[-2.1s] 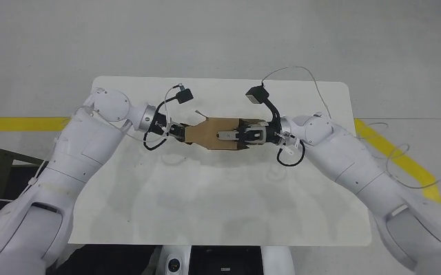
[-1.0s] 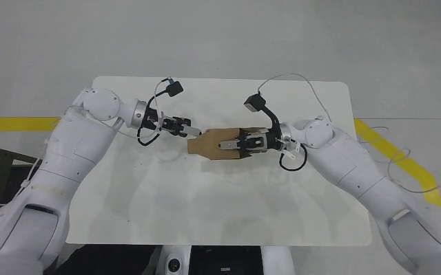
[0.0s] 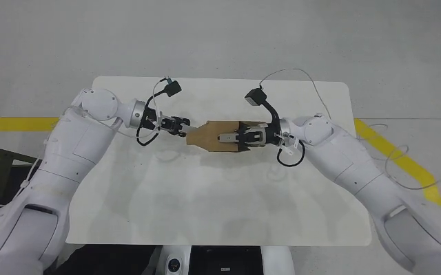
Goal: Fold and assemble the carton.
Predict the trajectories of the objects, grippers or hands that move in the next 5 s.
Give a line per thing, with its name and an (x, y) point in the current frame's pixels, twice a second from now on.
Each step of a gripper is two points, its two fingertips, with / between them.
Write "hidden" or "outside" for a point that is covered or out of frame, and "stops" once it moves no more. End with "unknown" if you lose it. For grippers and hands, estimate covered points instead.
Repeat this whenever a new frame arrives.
brown cardboard carton: (225, 136) (236, 131) (234, 131) (231, 134) (230, 135) (232, 135) (234, 134) (229, 138) (224, 143) (228, 142) (230, 145)
robot's left gripper: (189, 129)/(199, 133) (182, 122)/(193, 129) (186, 125)/(200, 131) (188, 128)/(202, 132) (193, 131)/(206, 136) (199, 134)/(210, 138) (192, 129)/(203, 132) (187, 120)/(197, 132) (181, 121)/(191, 134) stops
robot's right gripper: (218, 138)/(218, 138) (227, 132)/(227, 132) (225, 132)/(225, 132) (217, 137)/(217, 137) (213, 139)/(213, 139) (212, 139)/(212, 138) (218, 136)/(218, 136) (217, 139)/(217, 139) (206, 144)/(207, 144) (211, 141)/(216, 142) (215, 144)/(221, 145)

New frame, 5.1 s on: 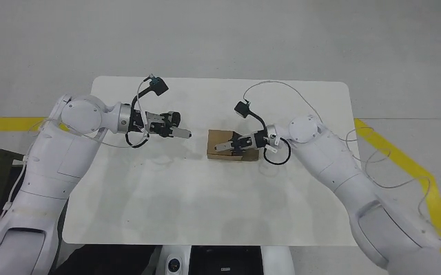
robot's left gripper: (180, 122)/(190, 136) (180, 122)/(190, 136) (180, 117)/(194, 135) (189, 108)/(199, 145) (196, 111)/(202, 151) (192, 113)/(200, 153) (196, 122)/(200, 164) (207, 122)/(209, 163) (211, 122)/(215, 162) (214, 126)/(217, 166) (217, 128)/(218, 168)
robot's right gripper: (216, 148)/(223, 148) (226, 146)/(232, 146) (240, 145)/(243, 144) (244, 143)/(244, 143) (243, 141)/(243, 141) (243, 141)/(243, 141) (243, 141)/(243, 141) (248, 147)/(248, 147) (243, 162)/(243, 162) (236, 154)/(236, 154) (227, 152)/(228, 152)

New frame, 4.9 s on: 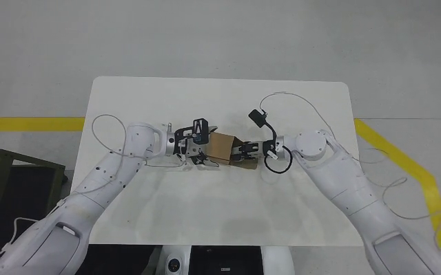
robot's right gripper: (229, 152)/(229, 152) (235, 149)/(235, 149) (244, 142)/(244, 142) (236, 150)/(236, 150) (227, 150)/(228, 150) (236, 149)/(236, 149) (239, 162)/(239, 162) (233, 151)/(233, 151) (225, 151)/(225, 151) (226, 151)/(226, 151) (244, 154)/(245, 154)

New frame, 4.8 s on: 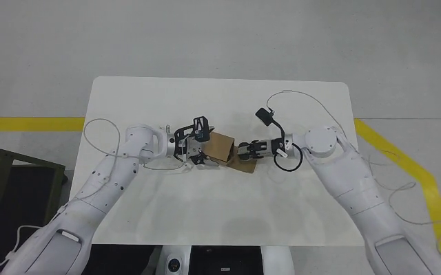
brown cardboard carton: (228, 152) (229, 152) (230, 152) (227, 151) (222, 149) stops
robot's right gripper: (236, 151)/(237, 151) (249, 160)/(254, 162) (252, 163)/(259, 168) (242, 160)/(248, 164) (231, 157)/(235, 161) (227, 153)/(230, 157) stops

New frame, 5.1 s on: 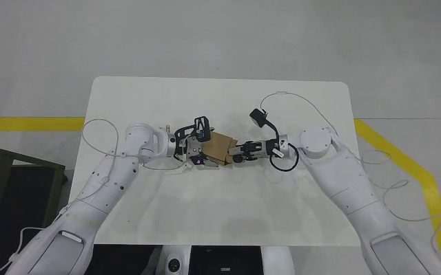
robot's left gripper: (212, 130)/(217, 168) (212, 130)/(217, 168) (212, 130)/(217, 168) (212, 130)/(217, 168) (211, 130)/(217, 168) (212, 130)/(217, 168) (211, 129)/(216, 167) (200, 127)/(208, 165) (162, 103)/(180, 138) (128, 70)/(155, 103) (119, 56)/(149, 88)
robot's right gripper: (228, 152)/(231, 154) (228, 150)/(232, 153) (230, 151)/(233, 153) (226, 150)/(231, 153) (234, 153)/(235, 153) (228, 156)/(228, 156) (227, 154)/(227, 154) (242, 142)/(243, 142) (266, 127)/(272, 115) (292, 103)/(310, 84) (295, 98)/(319, 75)

